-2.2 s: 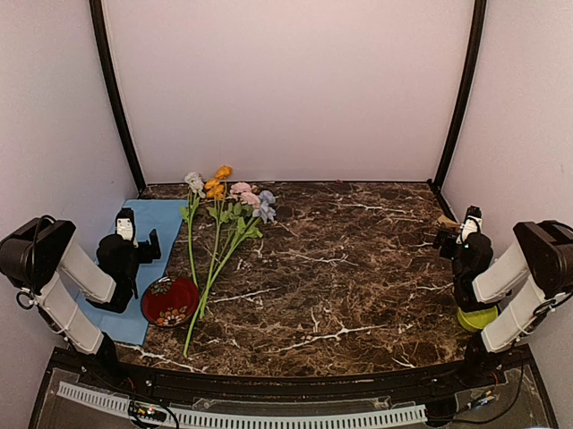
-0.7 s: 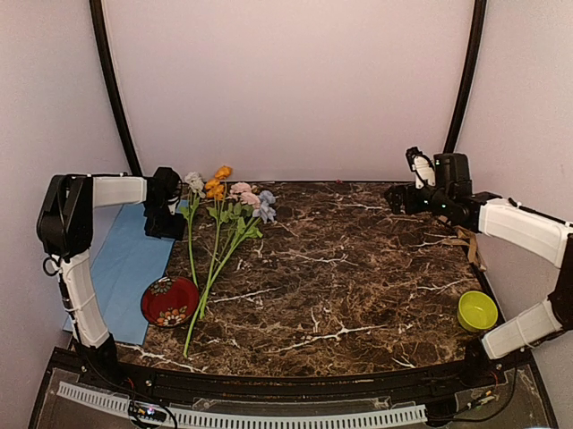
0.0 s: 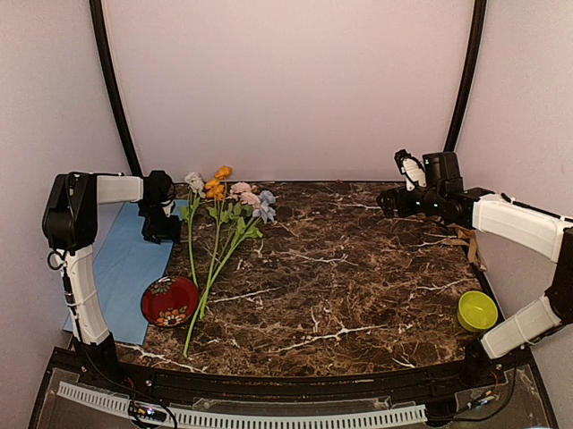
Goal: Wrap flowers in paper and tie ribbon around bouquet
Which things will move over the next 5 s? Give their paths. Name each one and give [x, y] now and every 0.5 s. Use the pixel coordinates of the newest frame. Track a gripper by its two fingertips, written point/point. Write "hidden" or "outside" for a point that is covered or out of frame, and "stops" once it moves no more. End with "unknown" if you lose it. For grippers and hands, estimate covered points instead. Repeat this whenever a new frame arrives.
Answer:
blue wrapping paper: [129, 271] [129, 271] [128, 270] [125, 268] [118, 247] [164, 199] [221, 179] [236, 187] [239, 188] [239, 185] [243, 178]
robot's left gripper: [159, 243]/[178, 243] [156, 244]/[175, 244] [154, 245]/[170, 245] [160, 245]/[161, 245] [131, 207]/[131, 207] [155, 156]/[156, 156] [230, 144]/[231, 144] [252, 155]/[253, 155] stops
robot's right gripper: [377, 200]/[408, 191] [377, 203]/[408, 193] [375, 203]/[405, 193] [375, 203]/[405, 193] [371, 199]/[401, 189] [357, 191]/[384, 182] [267, 185]/[286, 178] [258, 190]/[271, 186] [261, 187]/[271, 184] [264, 189]/[273, 185] [266, 195]/[276, 191]

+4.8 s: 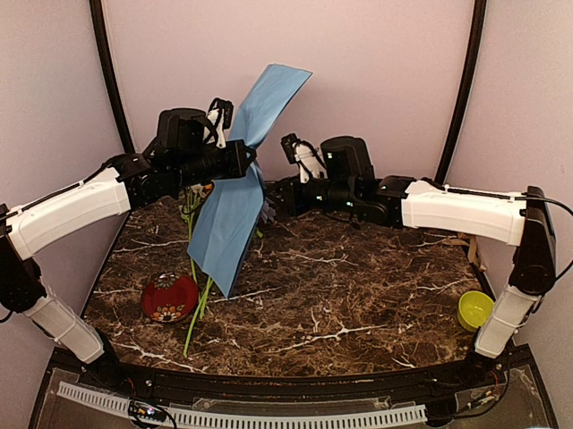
blue wrapping paper: [240, 181] [251, 174] [261, 167] [276, 156] [275, 175] [283, 179] [298, 181] [315, 179] [331, 201] [349, 245] [351, 253]
robot's left gripper: [254, 154]/[255, 154] [257, 160]/[258, 160] [261, 163]/[264, 162] [261, 178]/[280, 181] [268, 193]/[281, 198] [279, 202]/[280, 202] [274, 200]/[275, 200] [236, 179]/[237, 179] [243, 168]/[244, 168] [265, 206]/[265, 206] [264, 211]/[273, 215]
robot's right gripper: [266, 193]/[275, 190] [262, 195]/[272, 192] [262, 188]/[262, 188] [282, 170]/[283, 170] [282, 175]/[283, 175] [294, 179]/[296, 179] [334, 191]/[334, 191] [388, 201]/[388, 201] [407, 235]/[407, 235] [417, 275]/[417, 275] [419, 275]/[433, 286]

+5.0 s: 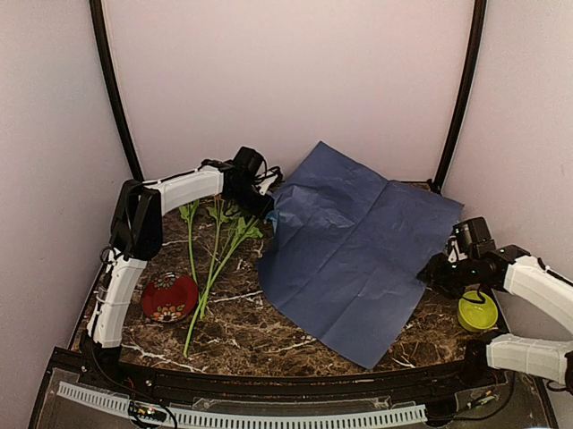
blue wrapping paper: [352, 253] [339, 262] stops
white flower: [192, 229] [192, 229] [192, 229] [192, 229] [192, 229] [192, 229] [192, 229] [191, 228] [189, 227] [168, 173] [213, 148]
robot's left gripper: [264, 211]/[273, 215] [242, 169]/[262, 181] [237, 241]/[253, 253] [234, 261]/[249, 270] [235, 256]/[249, 266] [240, 250]/[256, 260] [186, 224]/[203, 221] [185, 240]/[199, 239] [187, 237]/[189, 236] [164, 185]/[165, 185] [229, 140]/[231, 140]
robot's right gripper: [419, 275]/[433, 286] [445, 210]/[466, 225] [396, 222]/[419, 225] [400, 252]/[419, 253] [408, 265]/[428, 268] [411, 273]/[432, 276] [408, 243]/[428, 248] [403, 251]/[423, 255] [402, 251]/[423, 255] [402, 245]/[423, 249] [331, 197]/[348, 196]

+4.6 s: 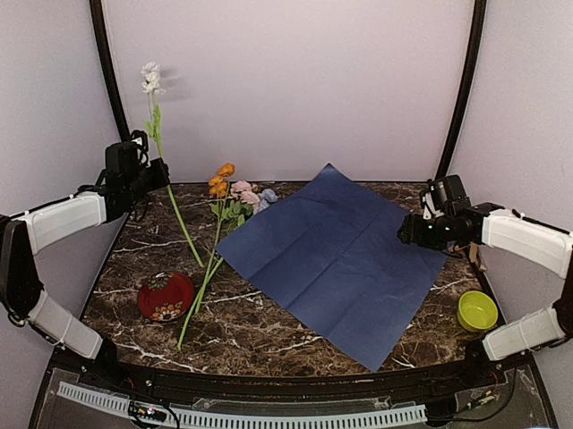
white flower: [162, 156] [232, 145] [276, 139] [301, 155] [343, 197] [348, 221] [346, 229] stops
robot's left gripper: [166, 168]/[168, 168] [258, 149]/[259, 149] [284, 158]/[285, 158] [272, 163]/[291, 159] [237, 199]/[264, 194] [227, 215]/[254, 211] [203, 217]/[221, 212] [204, 253]/[213, 252] [205, 264]/[212, 263] [204, 258]/[209, 258] [208, 260]/[210, 260]
robot's right gripper: [398, 234]/[418, 239] [295, 195]/[312, 189] [275, 196]/[282, 191] [295, 189]/[296, 189] [348, 230]/[349, 230] [347, 240]/[348, 240] [346, 237]/[361, 238] [339, 236]/[355, 235] stops

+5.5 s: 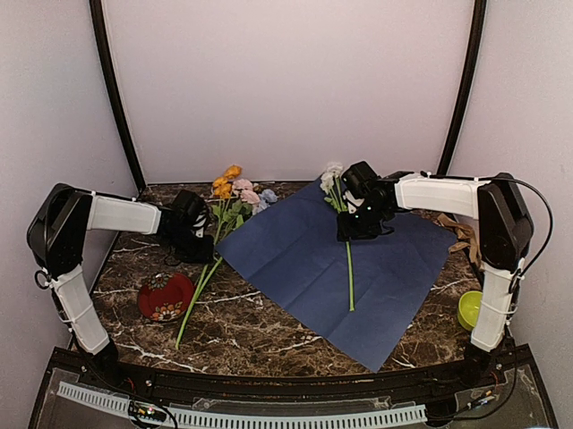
orange flower: [218, 231] [215, 225] [209, 194] [223, 161] [266, 133] [289, 151] [337, 213] [341, 227] [339, 232] stops
robot's left gripper: [207, 260]/[212, 260] [207, 260]/[209, 260] [197, 236]/[198, 235] [235, 191]/[236, 191] [260, 196]/[261, 197] [255, 202]/[272, 214] [234, 206]/[259, 214] [227, 219]/[253, 224] [208, 228]/[234, 228] [206, 261]/[216, 261] [205, 277]/[215, 280]
robot's right gripper: [338, 239]/[355, 237] [339, 240]/[356, 239] [339, 238]/[356, 237] [274, 182]/[285, 184] [253, 166]/[257, 168] [278, 171]/[279, 171] [333, 221]/[335, 221] [343, 229]/[345, 229] [342, 229]/[352, 229] [344, 221]/[353, 221] [341, 227]/[351, 227]

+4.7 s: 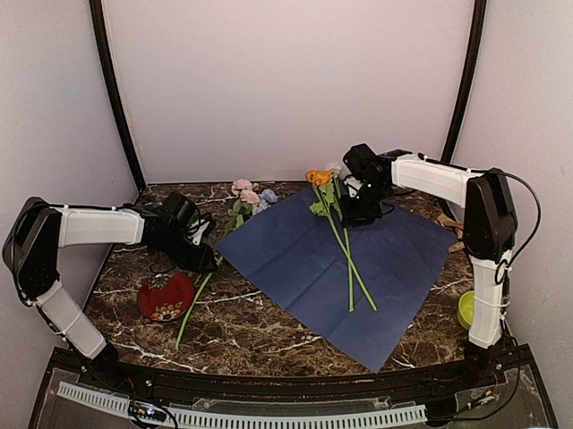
light blue flower: [224, 256] [224, 255] [222, 252] [209, 215] [241, 173] [272, 161] [280, 165] [323, 186] [341, 216] [344, 232] [345, 235]
robot's left gripper: [205, 266]/[216, 268] [207, 277]/[216, 279] [214, 274]/[216, 274] [207, 229]/[209, 229] [244, 205]/[245, 206] [275, 209]/[275, 209] [274, 209]/[281, 214] [243, 214]/[271, 218] [234, 234]/[262, 241] [231, 237]/[258, 245] [203, 234]/[228, 238]
robot's right gripper: [343, 226]/[352, 226] [342, 228]/[351, 227] [341, 230]/[350, 229] [339, 229]/[350, 228] [285, 195]/[294, 193] [263, 169]/[266, 168] [268, 175]/[269, 175] [323, 175]/[325, 175] [339, 216]/[341, 215] [336, 226]/[346, 225] [336, 222]/[350, 221]

